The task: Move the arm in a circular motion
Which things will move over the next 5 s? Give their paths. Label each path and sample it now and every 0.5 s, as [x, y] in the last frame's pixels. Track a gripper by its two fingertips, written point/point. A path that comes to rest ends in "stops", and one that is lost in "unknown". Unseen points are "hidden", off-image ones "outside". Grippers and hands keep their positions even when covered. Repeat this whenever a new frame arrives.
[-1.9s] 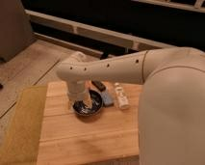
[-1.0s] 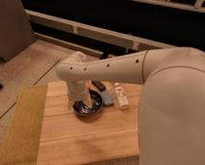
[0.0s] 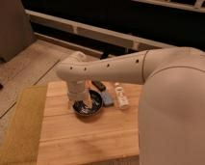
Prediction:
robot's right gripper: [72, 108]/[92, 106] [84, 94]/[102, 92] [96, 77]/[114, 77] [96, 68]/[114, 66] [80, 72]/[96, 63] [64, 82]/[79, 73] [54, 89]/[71, 81] [67, 94]/[85, 90] [92, 89]/[110, 87] [100, 76]/[118, 73] [84, 72]/[101, 65]

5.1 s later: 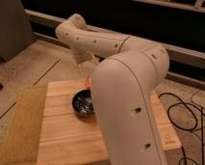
robot's right gripper: [79, 73]/[95, 66] [62, 81]/[79, 72] [57, 91]/[75, 82] [70, 93]/[88, 87] [91, 87]/[111, 83] [105, 72]/[124, 69] [90, 65]/[107, 58] [70, 72]/[85, 63] [57, 84]/[72, 74] [60, 93]/[77, 84] [80, 88]/[97, 82]

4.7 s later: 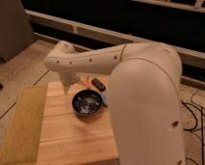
robot's right gripper: [66, 93]/[83, 85] [88, 86]/[105, 80] [97, 73]/[114, 67] [82, 68]/[98, 60] [62, 81]/[77, 71] [57, 93]/[73, 83] [78, 94]/[95, 86] [92, 81]/[108, 73] [86, 72]/[101, 63] [70, 77]/[84, 66] [62, 88]/[75, 76]

